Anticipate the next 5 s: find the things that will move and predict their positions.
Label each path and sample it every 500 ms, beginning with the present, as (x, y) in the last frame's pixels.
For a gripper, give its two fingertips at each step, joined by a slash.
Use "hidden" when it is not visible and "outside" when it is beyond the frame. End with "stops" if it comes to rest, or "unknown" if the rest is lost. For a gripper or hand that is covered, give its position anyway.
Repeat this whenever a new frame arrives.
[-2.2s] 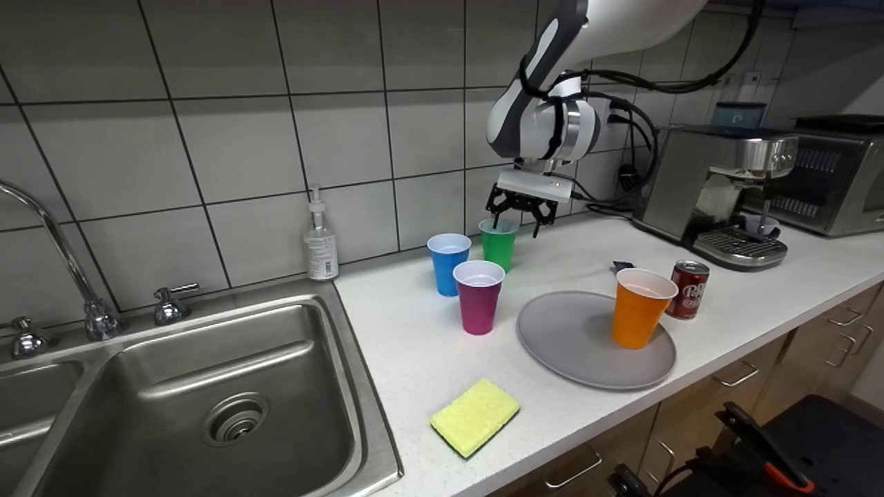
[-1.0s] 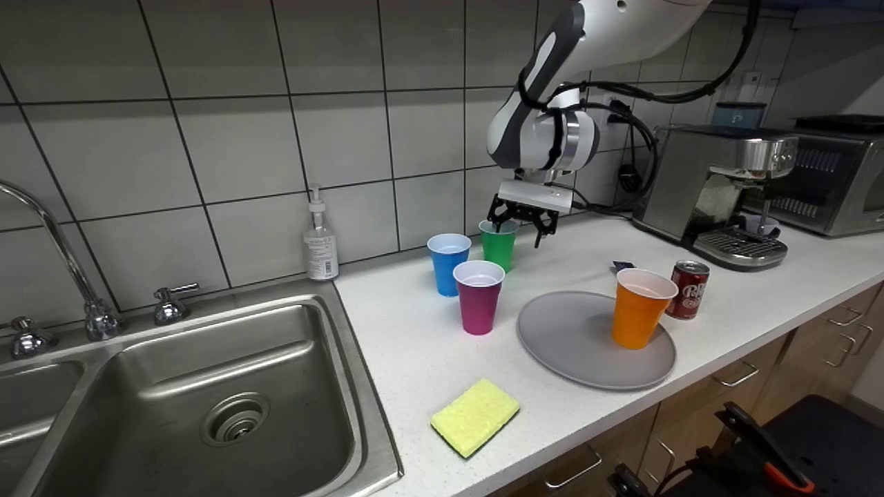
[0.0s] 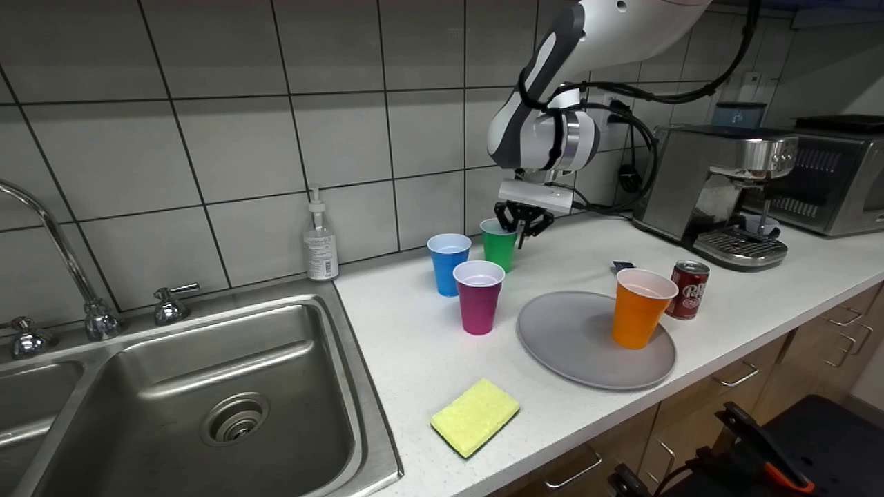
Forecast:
green plastic cup: (499, 244) (501, 242) (503, 240) (513, 237) (529, 234) (544, 231) (554, 238) (562, 248) (570, 258) (572, 264) (573, 269)
gripper: (520, 247)/(511, 246) (517, 246)/(516, 246) (520, 244)/(519, 244) (524, 230)/(523, 230) (545, 225)/(544, 224) (564, 226)/(563, 226) (574, 233)/(573, 233) (586, 241)/(585, 241) (591, 253)/(590, 253) (593, 260)/(592, 260) (593, 267)/(592, 267)

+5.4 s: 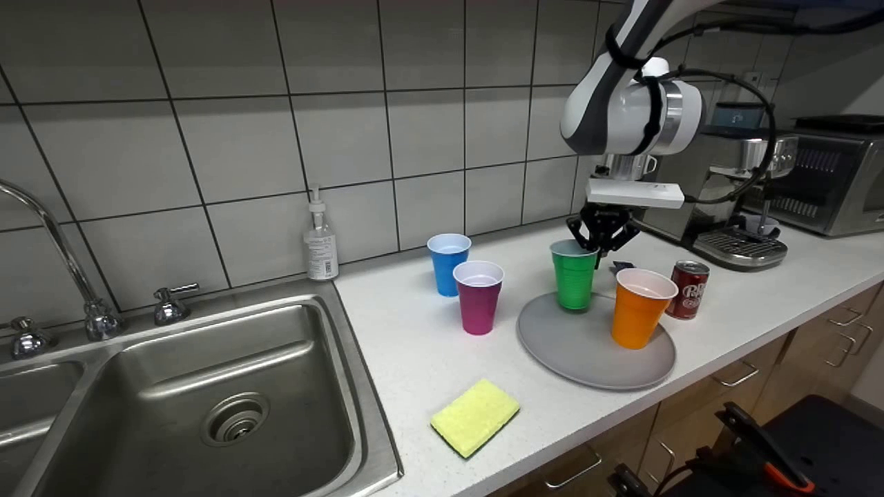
gripper: (594, 268)/(593, 268) (596, 270)/(595, 270) (605, 271)/(590, 271) (618, 266)/(578, 266) (618, 256)/(574, 255) (602, 241)/(559, 239) (572, 232)/(530, 228) (546, 229)/(505, 225) (525, 236)/(485, 232) (509, 237)/(468, 234) (497, 241)/(458, 240)

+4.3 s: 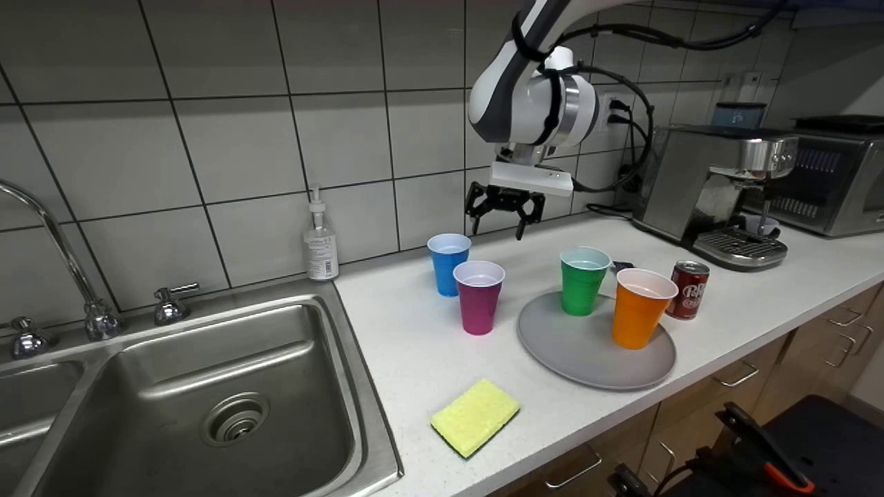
blue plastic cup: (449, 264) (449, 264) (449, 264) (449, 264) (452, 263) (455, 261) (465, 246) (475, 228) (484, 217) (495, 217) (510, 219)
gripper: (516, 237)/(476, 234) (501, 238)/(461, 236) (495, 245)/(456, 245) (487, 251)/(461, 251) (475, 252)/(472, 252) (475, 251)/(473, 251) (485, 237)/(483, 237) (496, 218)/(494, 218) (506, 205)/(504, 205) (517, 208)/(515, 208) (532, 207)/(530, 207)

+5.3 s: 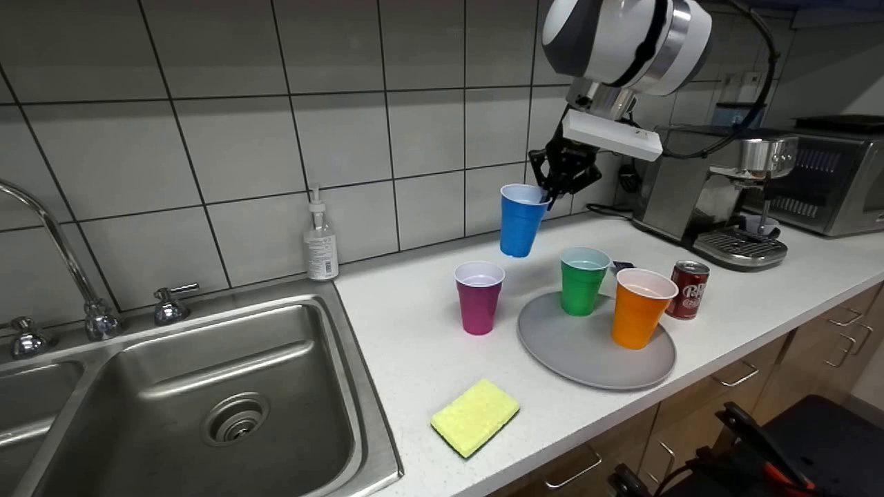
blue plastic cup: (521, 220) (538, 227) (548, 242) (557, 252) (566, 266) (573, 281) (571, 290) (577, 290) (577, 297) (578, 305) (579, 311)
gripper: (546, 208)/(544, 208) (564, 214)/(561, 214) (573, 228)/(571, 227) (582, 236)/(580, 236) (593, 248)/(590, 248) (600, 263)/(597, 263) (597, 273)/(594, 273) (605, 275)/(602, 275) (609, 282)/(606, 281) (604, 289)/(602, 289) (606, 296)/(603, 296)

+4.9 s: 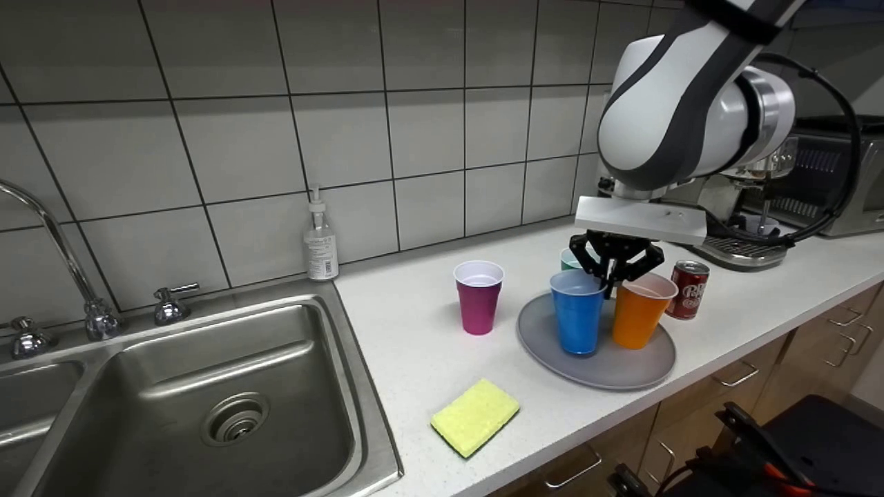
blue plastic cup: (579, 311) (579, 312) (573, 306) (567, 299) (562, 294) (561, 302) (560, 310) (561, 313) stops
gripper: (605, 295)/(602, 295) (606, 296)/(602, 296) (604, 298)/(601, 298) (592, 279)/(589, 278) (589, 279)/(587, 279) (583, 288)/(580, 287) (586, 295)/(583, 294) (587, 299)/(584, 299) (588, 304)/(585, 304) (594, 305)/(580, 304) (610, 304)/(566, 299)

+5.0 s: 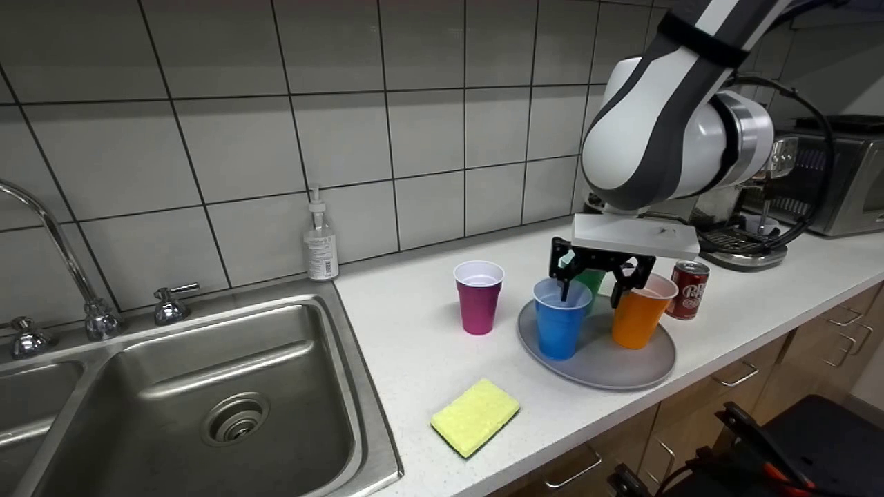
gripper: (610, 304)/(566, 299) (614, 294)/(559, 289) (600, 279)/(546, 271) (580, 252)/(529, 244) (559, 238)/(513, 233) (548, 233)/(508, 233) (549, 232)/(510, 232) (545, 232)/(506, 233) (535, 228)/(498, 231) (536, 237)/(502, 242) (528, 246)/(495, 253)

